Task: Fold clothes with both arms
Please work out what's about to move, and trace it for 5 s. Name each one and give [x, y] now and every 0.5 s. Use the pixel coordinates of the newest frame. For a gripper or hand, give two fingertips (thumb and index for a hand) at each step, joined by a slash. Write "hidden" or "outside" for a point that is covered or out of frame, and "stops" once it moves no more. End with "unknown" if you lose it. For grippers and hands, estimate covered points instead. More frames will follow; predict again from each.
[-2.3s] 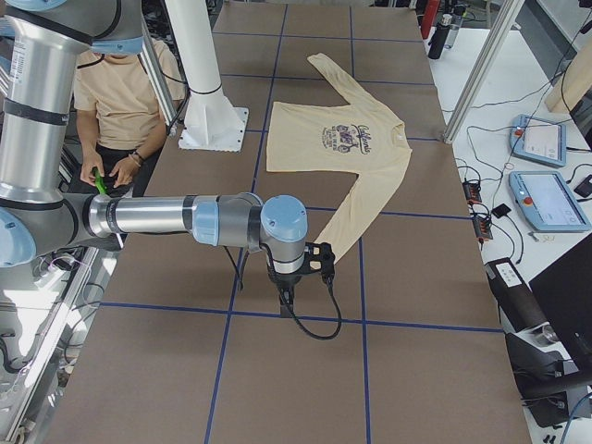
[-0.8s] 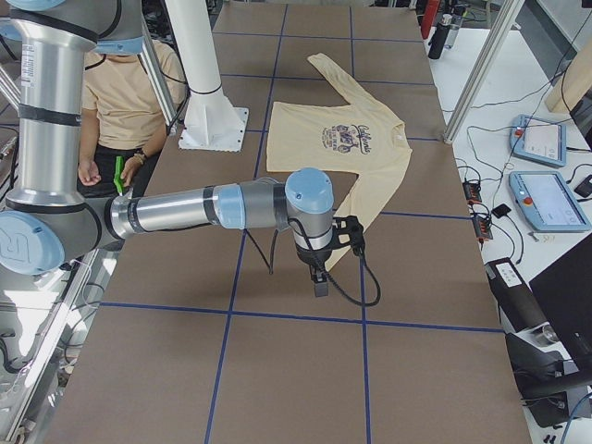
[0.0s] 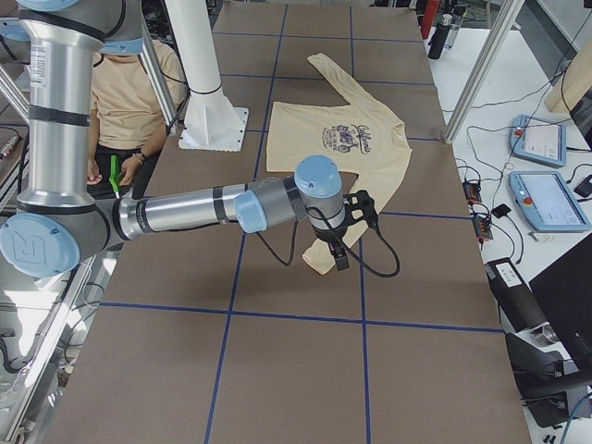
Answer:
pale yellow long-sleeve shirt: [346, 150] [346, 150] [346, 150] [346, 150] [346, 150] [346, 150] [346, 149] [346, 148] [345, 145] [344, 141] [343, 137]
robot's right gripper: [332, 235]/[342, 265] [335, 227]/[339, 254] [335, 245]/[338, 272] [327, 253]/[329, 276] [322, 259]/[324, 278] [322, 261]/[324, 276] [323, 267]/[323, 271] [327, 256]/[327, 256] [347, 220]/[347, 221] [374, 163]/[374, 163] [372, 116]/[372, 116]

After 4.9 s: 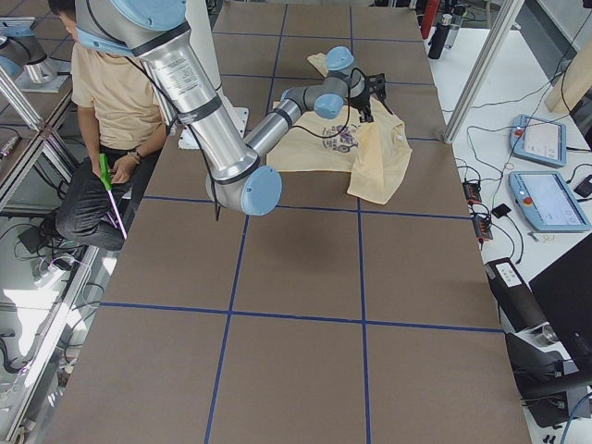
hand on the right: [111, 172]/[112, 182] [109, 175]/[109, 185] [108, 178]/[107, 188] [110, 179]/[110, 190] [113, 181]/[114, 191] [116, 182]/[118, 192] [119, 181]/[121, 191] [122, 180]/[124, 189] [126, 178]/[126, 188] stops
robot's left gripper: outside outside outside outside outside [357, 2]/[349, 9] [344, 22]/[339, 29] [335, 38]/[331, 44] [329, 48]/[326, 54] [325, 51]/[322, 57] [323, 53]/[320, 58]
robot's right gripper: [371, 121]/[371, 122] [375, 92]/[375, 92] [367, 88]/[367, 89] [368, 78]/[367, 85] [376, 74]/[372, 88] [373, 105]/[372, 120] [357, 138]/[361, 155] [345, 184]/[353, 206] [341, 198]/[351, 222] stops

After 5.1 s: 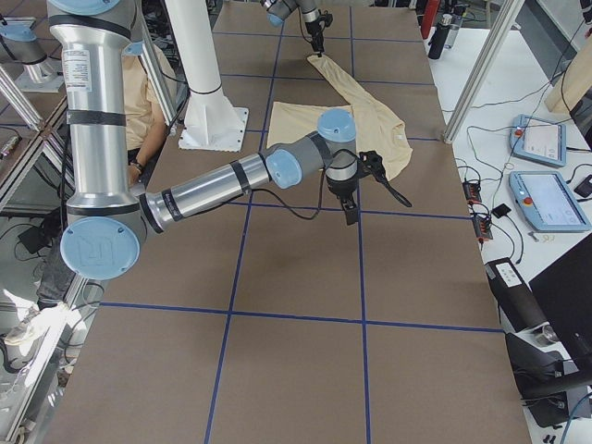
robot's left gripper: [322, 53]/[320, 58] [322, 54]/[320, 58] [321, 56]/[321, 57] [321, 54]/[321, 54] [334, 53]/[334, 54] [353, 65]/[353, 66] [368, 89]/[368, 90] [371, 117]/[371, 117] [364, 138]/[365, 138] [362, 137]/[370, 142] [358, 131]/[365, 139]

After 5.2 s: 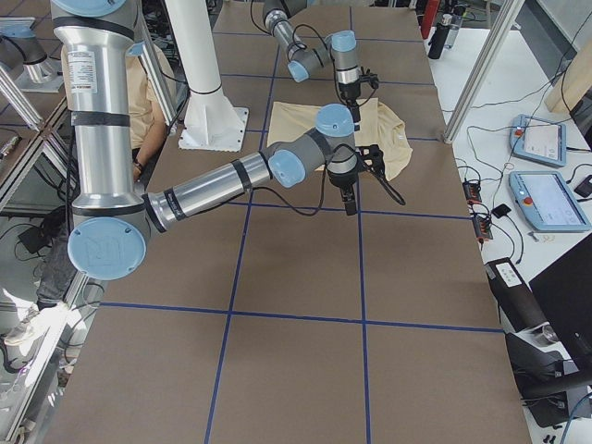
hand on the right: [130, 175]/[130, 184] outside outside [115, 173]/[120, 185] stops
robot's left gripper: [352, 122]/[356, 130] [334, 92]/[333, 100] [311, 85]/[308, 92] [290, 94]/[288, 102] [279, 99]/[277, 107] [278, 101]/[277, 107] stops
robot's right gripper: [345, 188]/[351, 213] [334, 163]/[336, 186] [309, 142]/[307, 163] [287, 143]/[284, 163] stops

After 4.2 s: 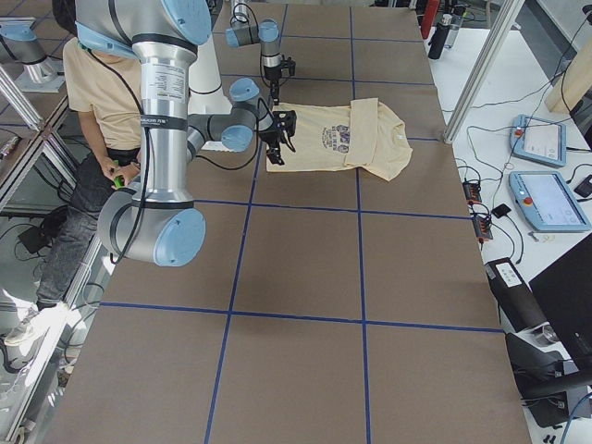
robot's right gripper: [285, 144]/[283, 164] [285, 144]/[282, 164] [283, 146]/[281, 165] [276, 155]/[274, 173] [271, 157]/[269, 170] [269, 160]/[267, 170] [273, 162]/[271, 172] [274, 165]/[272, 174] [273, 166]/[272, 173] [272, 166]/[271, 172] [272, 167]/[272, 168]

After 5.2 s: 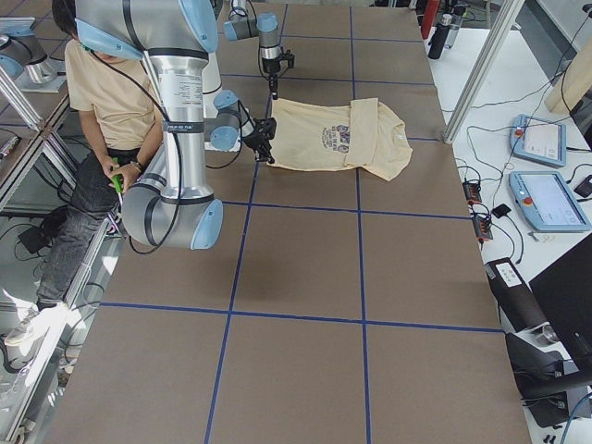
pale yellow long-sleeve shirt: [339, 138] [322, 126] [321, 126] [323, 128] [324, 130] [326, 131] stops
robot's left gripper: [276, 100]/[276, 100] [264, 75]/[264, 76] [252, 58]/[252, 59] [272, 74]/[272, 74] [301, 74]/[301, 74] [324, 71]/[325, 71] [340, 85]/[340, 85] [347, 96]/[347, 96] [349, 97]/[349, 97] [348, 81]/[347, 90] [339, 65]/[336, 75]
robot's right gripper: [273, 163]/[273, 163] [261, 143]/[261, 144] [243, 125]/[243, 126] [273, 129]/[273, 130] [308, 123]/[308, 123] [335, 128]/[335, 129] [346, 138]/[346, 138] [353, 151]/[353, 151] [357, 153]/[356, 154] [364, 141]/[363, 155] [369, 145]/[369, 165]

